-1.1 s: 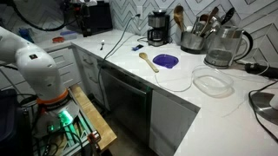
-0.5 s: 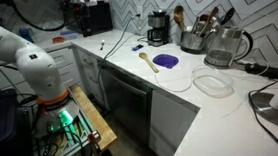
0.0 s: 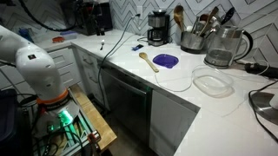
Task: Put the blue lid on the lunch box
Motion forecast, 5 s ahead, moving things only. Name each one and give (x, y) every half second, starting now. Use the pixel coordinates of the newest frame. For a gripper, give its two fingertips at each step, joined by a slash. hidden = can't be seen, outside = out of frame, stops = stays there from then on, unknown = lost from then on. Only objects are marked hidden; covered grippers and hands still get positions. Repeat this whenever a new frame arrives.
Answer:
purple-blue plastic lid: (165, 61) (165, 61) (165, 61) (165, 61) (165, 61) (165, 61) (165, 61) (165, 61) (165, 61) (167, 59) (176, 52)
gripper: (104, 36)/(99, 36) (125, 41)/(118, 39) (138, 49)/(130, 46) (140, 50)/(131, 47) (145, 49)/(137, 47) (154, 51)/(145, 48) (157, 55)/(148, 52) (158, 57)/(152, 56) (156, 57)/(154, 57) (157, 55)/(156, 55) (165, 46)/(164, 46)

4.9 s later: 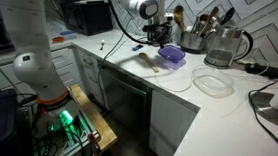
purple-blue plastic lid: (172, 53) (186, 48) (200, 56) (208, 68) (211, 70) (212, 71) (213, 74) (213, 77) stops
gripper: (162, 48)/(161, 48) (175, 42)/(174, 42) (188, 49)/(187, 49) (196, 60)/(195, 60) (198, 60)/(197, 60) (198, 62)/(197, 61) (201, 65)/(200, 65) (201, 68)/(200, 68) (199, 68)/(198, 68) (201, 69)/(199, 69) (204, 69)/(197, 68)

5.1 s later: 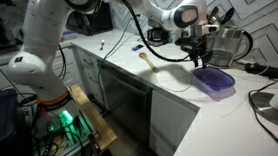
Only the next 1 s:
gripper: (204, 69)/(197, 68) (201, 61)/(188, 57) (192, 44)/(180, 41)

